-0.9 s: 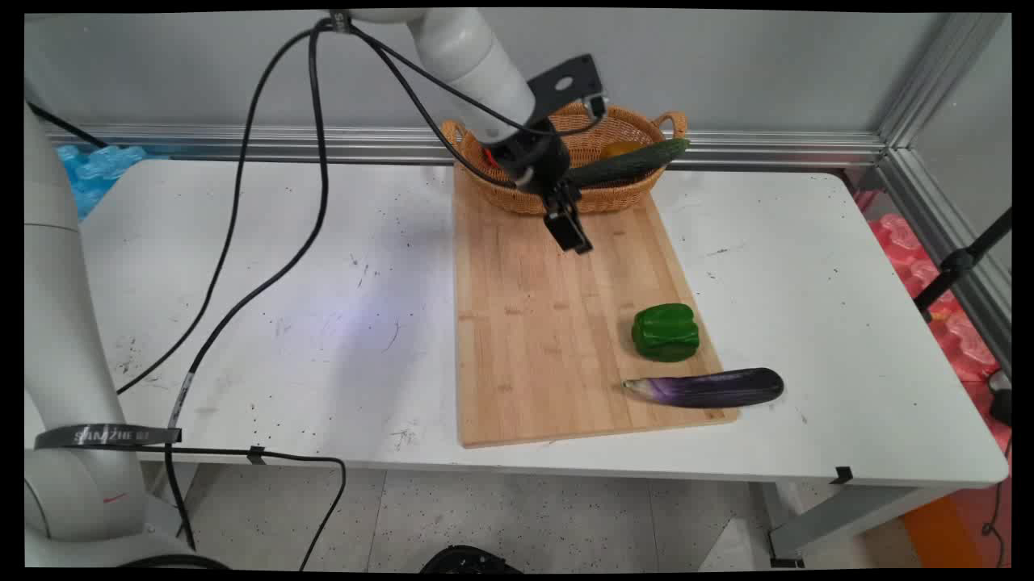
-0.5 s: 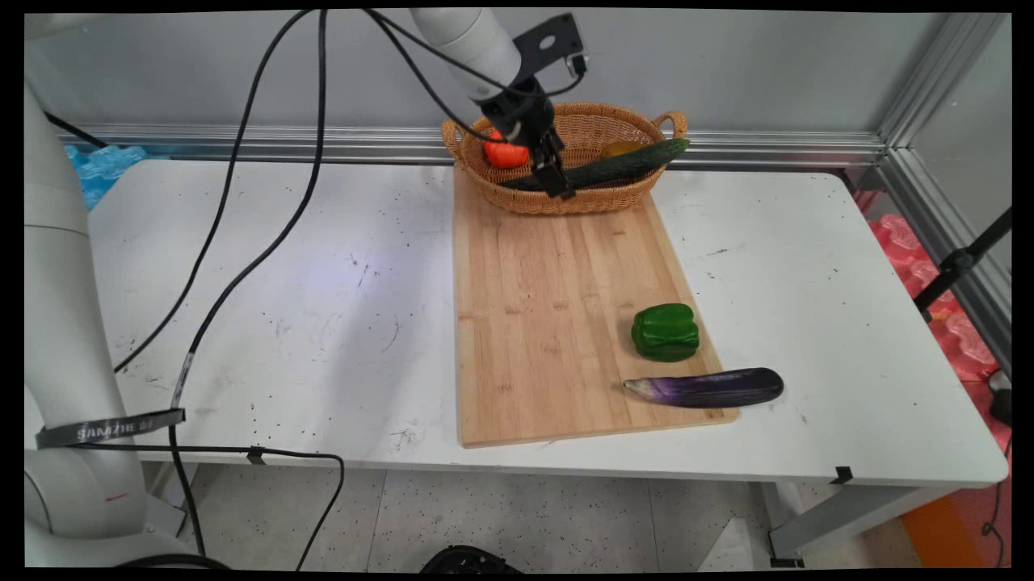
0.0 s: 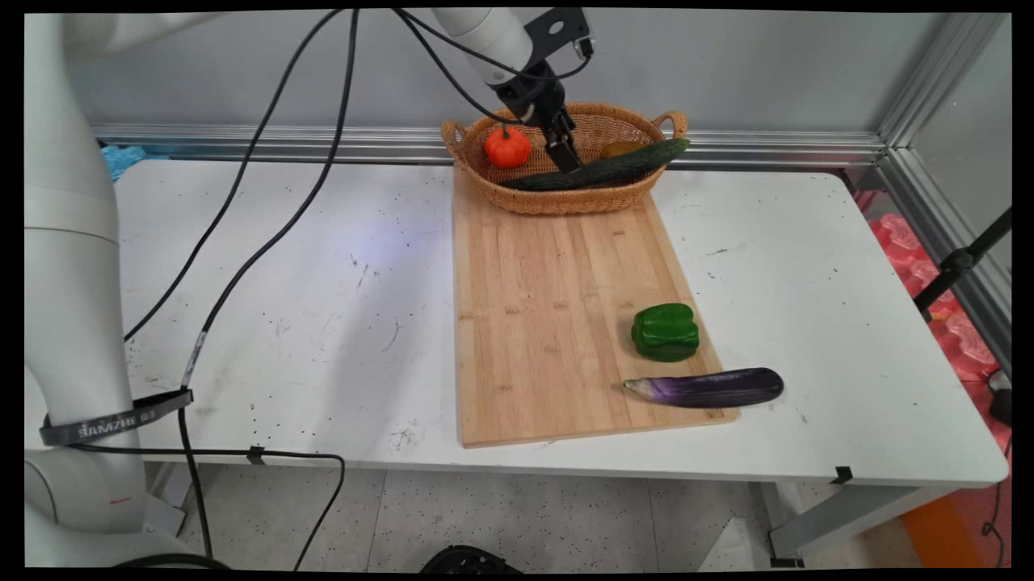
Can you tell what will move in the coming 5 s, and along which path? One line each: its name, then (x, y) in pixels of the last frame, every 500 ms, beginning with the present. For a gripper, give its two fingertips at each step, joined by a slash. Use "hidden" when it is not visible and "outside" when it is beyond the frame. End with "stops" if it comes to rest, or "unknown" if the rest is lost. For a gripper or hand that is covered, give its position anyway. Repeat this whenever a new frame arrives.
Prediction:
green cucumber: (599, 169) (599, 169) (599, 169) (598, 169) (594, 165) (599, 159) (625, 134) (652, 141) (648, 176) (634, 207) (615, 233)
black robot gripper: (574, 174)/(567, 158) (581, 173)/(575, 158) (588, 177)/(581, 161) (594, 179)/(587, 163) (599, 175)/(592, 160) (607, 168)/(601, 152) (633, 144)/(627, 127) (662, 154)/(654, 135) (662, 189)/(654, 169) (651, 220)/(644, 201) (633, 246)/(627, 227)

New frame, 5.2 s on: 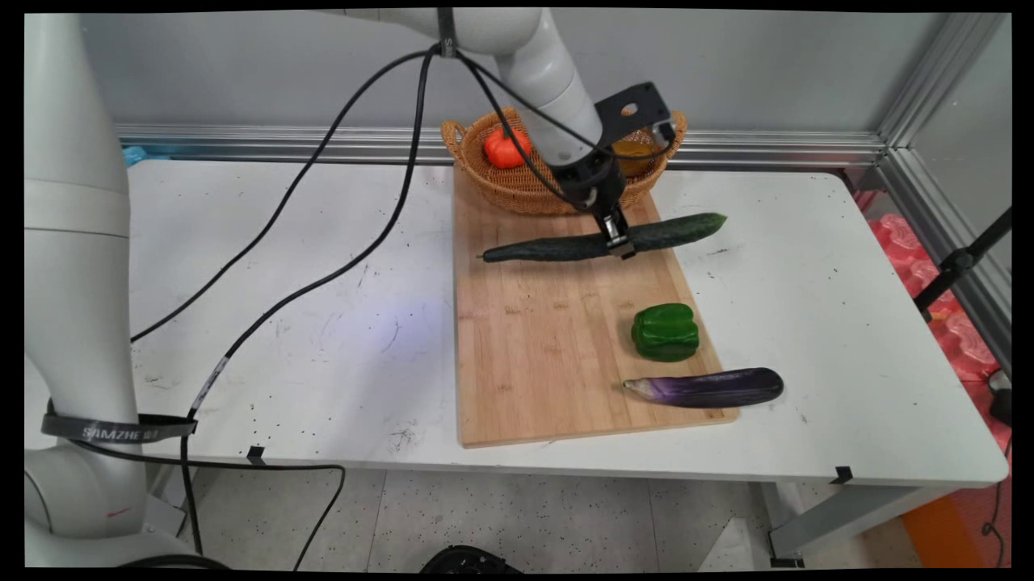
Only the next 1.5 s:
green cucumber: (606, 242) (594, 257) (591, 269) (592, 278)
black robot gripper: (625, 255)/(619, 236) (613, 270)/(608, 250) (611, 282)/(605, 263) (612, 291)/(605, 272)

